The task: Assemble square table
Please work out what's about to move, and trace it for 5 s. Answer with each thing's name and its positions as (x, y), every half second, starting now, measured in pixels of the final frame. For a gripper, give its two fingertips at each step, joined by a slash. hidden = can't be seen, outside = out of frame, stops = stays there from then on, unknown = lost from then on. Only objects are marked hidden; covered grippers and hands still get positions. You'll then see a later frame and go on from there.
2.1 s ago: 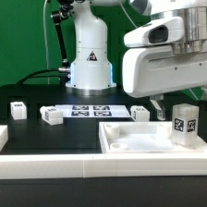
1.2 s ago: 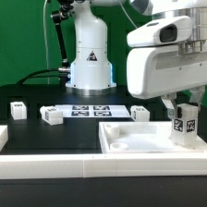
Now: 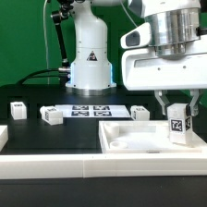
gripper: (173, 114)/(189, 115) (171, 114)/(190, 115) (168, 115)/(205, 113) (167, 117)/(204, 113) (170, 119)/(199, 112) (175, 117)/(193, 113) (175, 117)/(190, 114) (173, 116)/(190, 115) (174, 116)/(189, 116) (177, 116)/(189, 117) (170, 113)/(203, 114)

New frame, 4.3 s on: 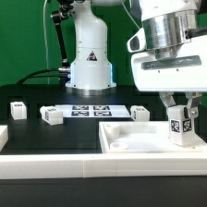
white table leg: (181, 127) (183, 127) (184, 128) (185, 128) (185, 128) (184, 128) (183, 128) (183, 129) (185, 129) stops
gripper: (176, 116)/(189, 117) (172, 115)/(196, 117) (168, 114)/(205, 113) (165, 116)/(203, 112) (167, 118)/(200, 112) (176, 116)/(191, 114) (175, 116)/(192, 114) (177, 116)/(193, 116) (182, 115)/(195, 117) (176, 112)/(205, 116) (172, 113)/outside

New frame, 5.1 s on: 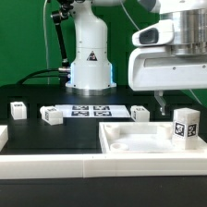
gripper: (172, 114)/outside (170, 117)/(205, 113) (170, 120)/(197, 113) (176, 119)/(189, 115) (176, 118)/(191, 116) (177, 117)/(194, 117) (179, 116)/(196, 117) (181, 115)/(196, 117) (170, 116)/(205, 117) (168, 118)/outside (170, 119)/(203, 114)

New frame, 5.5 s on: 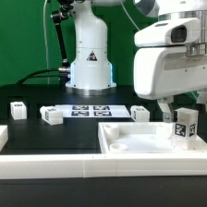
white table leg: (185, 130) (185, 130) (185, 130) (182, 130) (178, 130) (174, 130) (174, 130) (176, 130) stops
white square tabletop: (147, 140) (147, 140) (147, 140) (147, 139) (145, 139) (141, 138) (142, 138) stops
gripper: (174, 121)/(198, 114) (179, 119)/(191, 116) (178, 119)/(192, 116) (177, 117)/(195, 117) (170, 117)/(188, 118) (159, 116)/(194, 119) (170, 108)/outside (174, 108)/outside (170, 111)/(205, 110) (167, 111)/(202, 110) (159, 108)/(191, 107)

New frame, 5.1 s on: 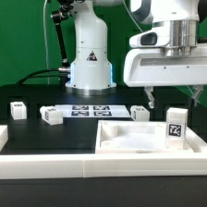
gripper: (158, 108)/(190, 107) (156, 107)/(186, 106) (145, 108)/(171, 106) (139, 109)/(164, 107) (136, 110)/(161, 108) (129, 110)/(154, 108) (132, 112)/(156, 109) (129, 111)/(154, 108) (128, 114)/(153, 111) (128, 117)/(152, 114) (132, 117)/(148, 115)

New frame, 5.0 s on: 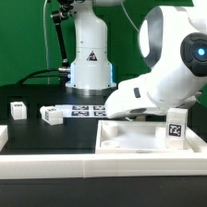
white table leg: (137, 114) (135, 105) (132, 95) (130, 93) (127, 91) (125, 88) (122, 86) (118, 88) (112, 89) (105, 91) (99, 93)
gripper: (132, 117)/(148, 115) (134, 116)/(145, 115) (129, 93)/(141, 92) (128, 94)/(140, 92) (126, 83)/(138, 82) (126, 85)/(139, 84) (120, 73)/(134, 72) (113, 73)/(128, 73) (109, 76)/(124, 74) (106, 77)/(122, 76) (97, 77)/(113, 76)

